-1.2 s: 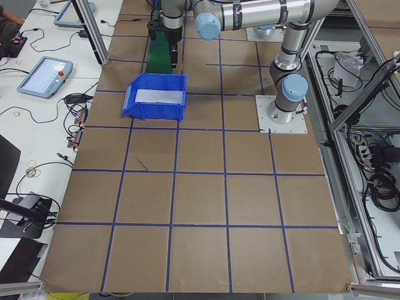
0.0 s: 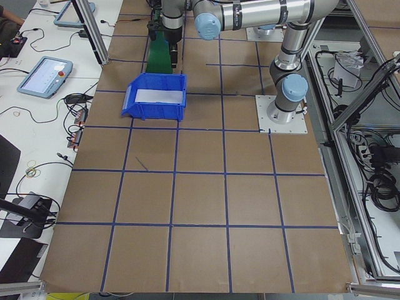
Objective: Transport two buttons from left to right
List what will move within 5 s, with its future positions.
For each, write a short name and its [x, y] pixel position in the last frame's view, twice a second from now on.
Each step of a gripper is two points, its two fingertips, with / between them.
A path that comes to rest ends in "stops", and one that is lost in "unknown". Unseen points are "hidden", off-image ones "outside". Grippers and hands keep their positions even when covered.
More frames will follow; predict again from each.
robot's right gripper: [167, 16]/[155, 14] [165, 15]/[158, 14] [163, 11]/[158, 10] outside outside outside outside outside outside outside outside

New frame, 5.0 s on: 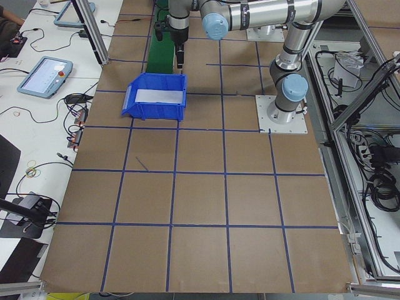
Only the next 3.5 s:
robot's left gripper: [180, 69]/[178, 56] [180, 69]/[178, 56] [180, 69]/[178, 56] [180, 69]/[178, 56] [184, 69]/[182, 57] [188, 68]/[185, 56] stops

